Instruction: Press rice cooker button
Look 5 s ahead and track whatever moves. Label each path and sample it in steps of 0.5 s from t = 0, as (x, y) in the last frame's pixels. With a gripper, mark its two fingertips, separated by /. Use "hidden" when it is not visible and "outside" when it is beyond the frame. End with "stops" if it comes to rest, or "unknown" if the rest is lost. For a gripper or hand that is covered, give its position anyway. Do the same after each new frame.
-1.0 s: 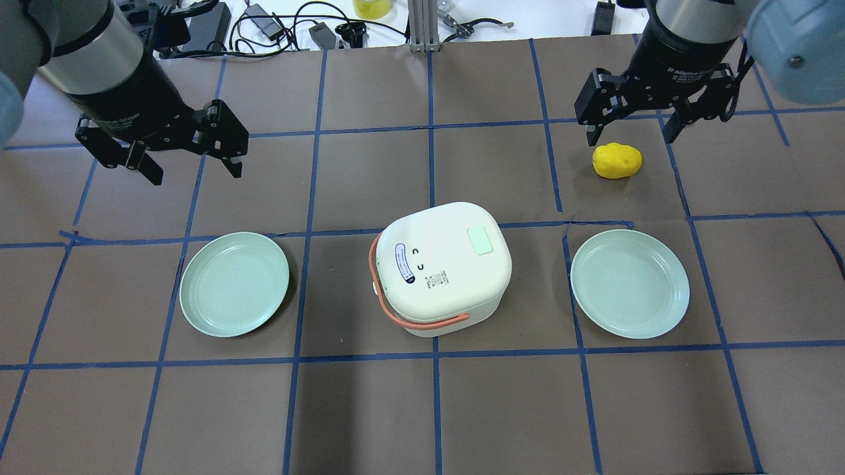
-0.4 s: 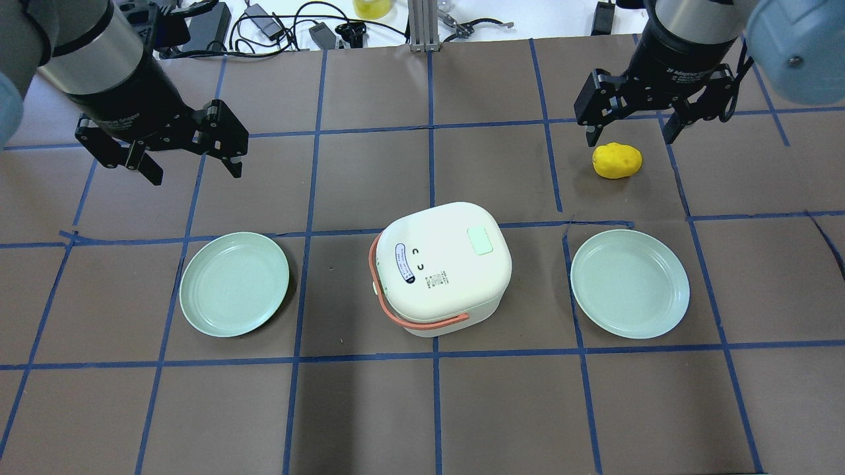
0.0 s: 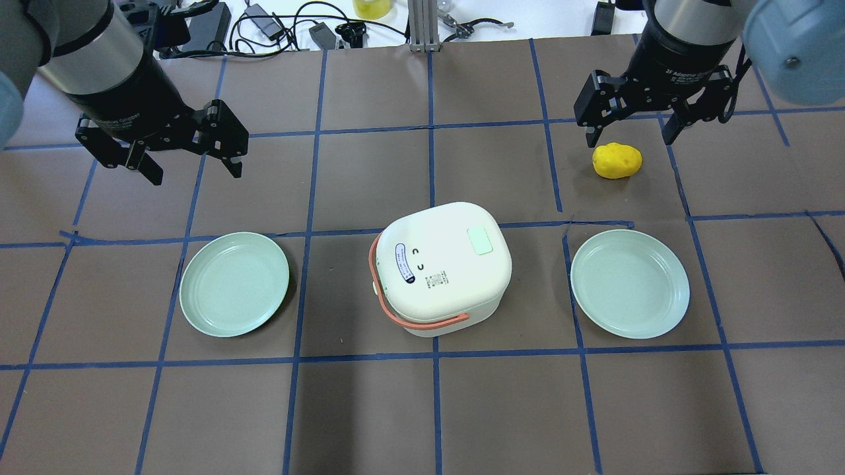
robot's right gripper: (593, 141)/(664, 138) (594, 143)/(664, 140) (594, 143)/(665, 141) (589, 140)/(654, 140) (591, 167)/(613, 167) (555, 195)/(555, 195) (515, 215)/(515, 215) (494, 213)/(494, 213) (486, 224)/(486, 224) (482, 235)/(482, 235) (480, 236)/(480, 236)

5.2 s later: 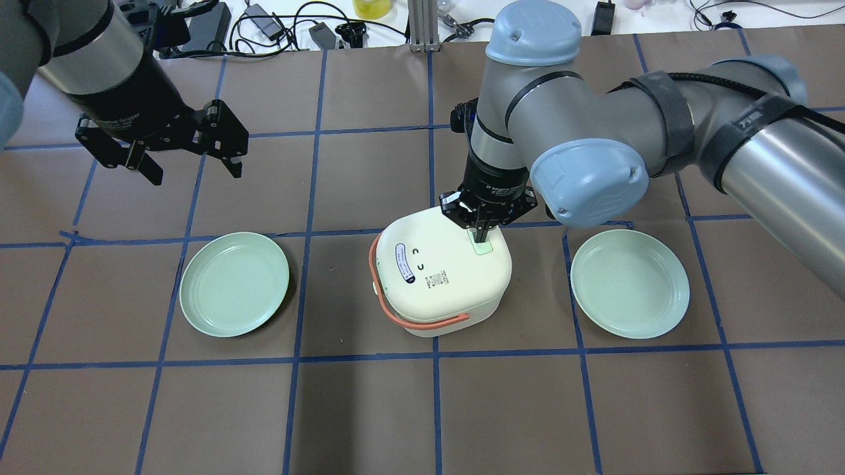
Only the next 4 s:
white rice cooker lid: (444, 260) (445, 260) (444, 257) (421, 253) (392, 249) stops
robot's right gripper: (480, 236)/(480, 236) (480, 237)/(480, 237) (475, 224)/(475, 224) (479, 171)/(494, 171) (525, 122)/(592, 130) (580, 125)/(650, 117) (615, 126)/(687, 121) (609, 125)/(682, 125) (607, 127)/(681, 128)

